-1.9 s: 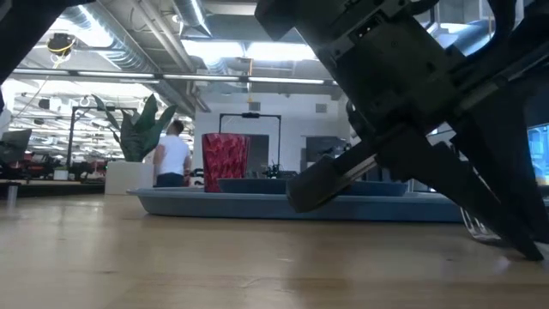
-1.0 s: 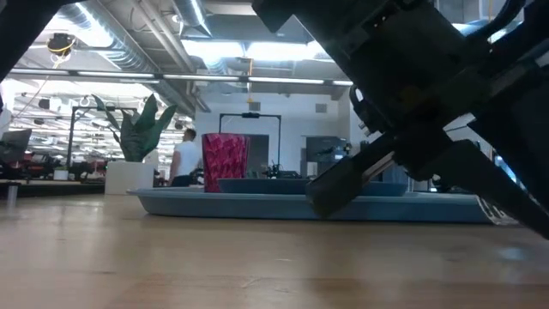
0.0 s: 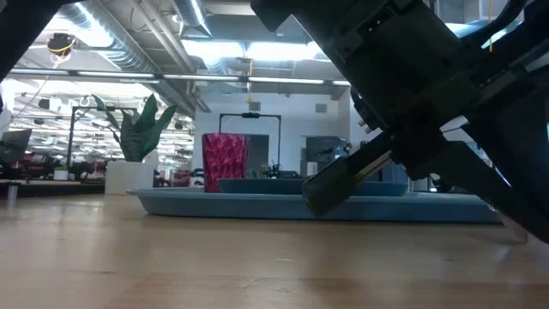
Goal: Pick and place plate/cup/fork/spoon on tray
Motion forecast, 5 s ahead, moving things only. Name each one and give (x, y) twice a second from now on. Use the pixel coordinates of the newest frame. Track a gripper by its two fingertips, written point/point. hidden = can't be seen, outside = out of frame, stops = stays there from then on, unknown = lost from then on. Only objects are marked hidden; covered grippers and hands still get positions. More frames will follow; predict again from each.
fork with orange handle: (523, 220) (528, 151) (486, 46) (458, 62) (438, 38) (440, 29) (447, 24) (455, 20) (469, 55) (484, 99) (500, 144)
robot's left gripper: outside outside (479, 67)/(479, 67) (465, 75)/(465, 75) (454, 41)/(454, 41) (452, 32)/(452, 32) (464, 23)/(464, 23) (464, 24)/(464, 24) (462, 28)/(475, 18) (435, 55)/(451, 44) (396, 78)/(410, 70)
robot's right gripper: outside (494, 11)/(492, 12) (498, 26)/(495, 28) (481, 16)/(473, 23) (503, 45)/(491, 52) (488, 34)/(475, 41) (481, 24)/(468, 32) (471, 25)/(470, 26) (474, 24)/(473, 25) (488, 41)/(488, 41) (485, 88)/(485, 88)

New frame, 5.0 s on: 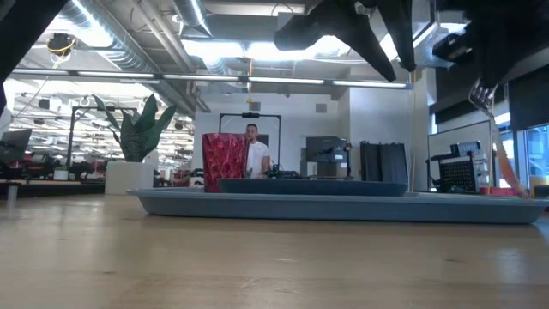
fork with orange handle: (500, 144) (482, 155) (464, 166) (448, 185) (442, 197) (449, 194) (452, 193) (442, 200) hidden hidden hidden
robot's left gripper: (396, 78)/(410, 70) (398, 77)/(412, 69) (399, 76)/(413, 68) (400, 74)/(414, 66) (400, 74)/(414, 66) (400, 74)/(414, 66) (400, 73)/(415, 64) (400, 73)/(415, 64) (309, 74)/(319, 70) (274, 42)/(274, 42) (215, 39)/(215, 39)
robot's right gripper: (485, 88)/(485, 88) (467, 118)/(467, 118) (447, 131)/(447, 131) (428, 165)/(428, 165) (408, 191)/(408, 191) (403, 195)/(398, 195) (404, 194)/(399, 194) (411, 186)/(406, 186) (398, 107)/(396, 108) (413, 69)/(413, 69) (409, 96)/(409, 96)

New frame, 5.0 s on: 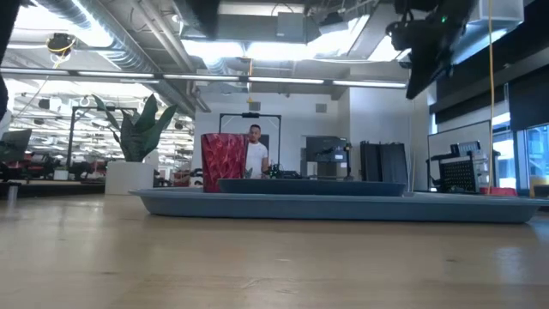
fork with orange handle: hidden hidden hidden hidden hidden hidden (432, 200) (431, 201) (427, 202) (424, 202) (420, 202)
light blue tray: (339, 206) (339, 206) (339, 206) (339, 206) (339, 206) (336, 206) (329, 206) (324, 207) (316, 209) (309, 210) (302, 211)
red textured cup: (224, 167) (224, 167) (224, 167) (224, 167) (224, 167) (222, 167) (217, 166) (212, 165) (206, 165) (200, 164) (195, 164)
dark blue plate: (311, 188) (311, 188) (311, 188) (311, 188) (311, 188) (309, 188) (302, 188) (297, 188) (288, 189) (280, 189) (272, 189)
robot's left gripper: (215, 39)/(215, 39) (179, 119)/(179, 119) (146, 177)/(146, 177) (149, 196)/(149, 196) (150, 205)/(150, 205) (150, 206)/(150, 206) (147, 206)/(147, 206) (135, 209)/(135, 209) (121, 212)/(121, 212) (111, 213)/(111, 213) (120, 184)/(120, 184)
robot's right gripper: (409, 96)/(409, 96) (424, 149)/(424, 149) (441, 181)/(441, 182) (447, 195)/(447, 195) (452, 205)/(452, 205) (438, 208)/(439, 208) (437, 209)/(437, 209) (437, 210)/(437, 210) (443, 211)/(443, 211) (448, 213)/(448, 213) (446, 194)/(446, 194)

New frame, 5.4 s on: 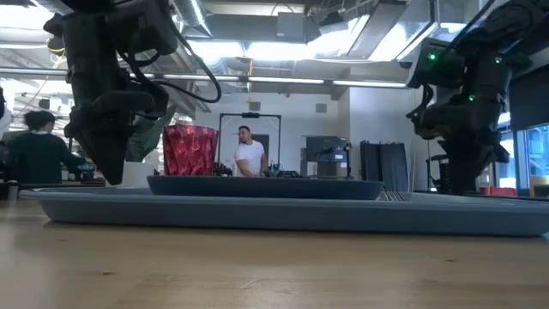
robot's left gripper: (117, 185)/(117, 185) (125, 168)/(125, 168) (156, 104)/(156, 104) (153, 10)/(153, 10) outside outside outside (115, 2)/(115, 2) (134, 30)/(134, 30) (129, 52)/(129, 52) (127, 60)/(127, 60)
robot's right gripper: (450, 195)/(451, 195) (412, 163)/(412, 163) (381, 119)/(381, 119) (397, 45)/(397, 45) (451, 0)/(451, 1) outside outside outside (444, 34)/(444, 34) (443, 65)/(443, 65) (447, 63)/(445, 64)

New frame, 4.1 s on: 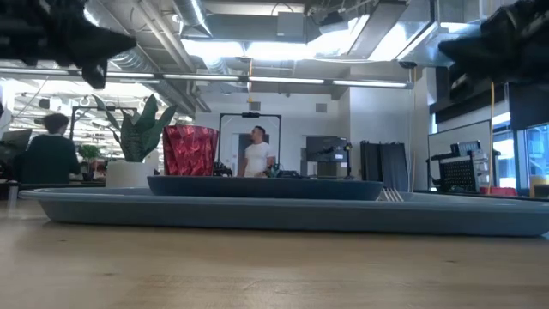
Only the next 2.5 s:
robot's left gripper: (136, 40)/(136, 40) (127, 56)/(127, 56) (127, 60)/(127, 60) stops
robot's right gripper: (440, 44)/(440, 45) (446, 63)/(445, 63) stops

